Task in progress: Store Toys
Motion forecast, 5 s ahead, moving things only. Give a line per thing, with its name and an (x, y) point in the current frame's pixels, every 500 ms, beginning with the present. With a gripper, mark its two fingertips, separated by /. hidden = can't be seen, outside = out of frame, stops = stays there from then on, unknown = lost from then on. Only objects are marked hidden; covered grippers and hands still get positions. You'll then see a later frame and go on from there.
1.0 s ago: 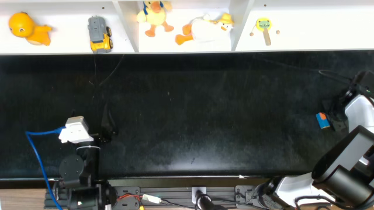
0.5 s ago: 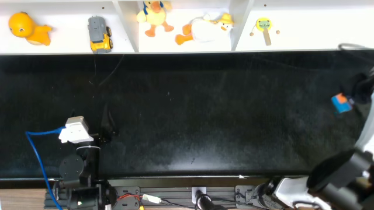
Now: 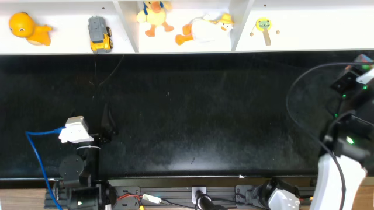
multicoloured puzzle cube: (361, 64) (345, 50) (330, 35) (320, 28) (319, 31) stops
robot's right gripper: (354, 59)/(372, 68) (322, 37)/(338, 37) (317, 17)/(332, 14) (312, 22)/(327, 19) (301, 29)/(328, 26) (304, 33)/(333, 34) (306, 57)/(339, 61) (261, 66)/(295, 58) (226, 91)/(257, 79) (231, 91)/(263, 82) (238, 93)/(272, 82)

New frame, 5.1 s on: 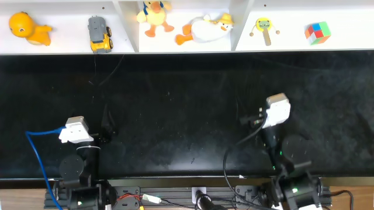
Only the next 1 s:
robot's right gripper: (238, 97)/(271, 87) (238, 111)/(269, 102) (237, 112)/(268, 103)

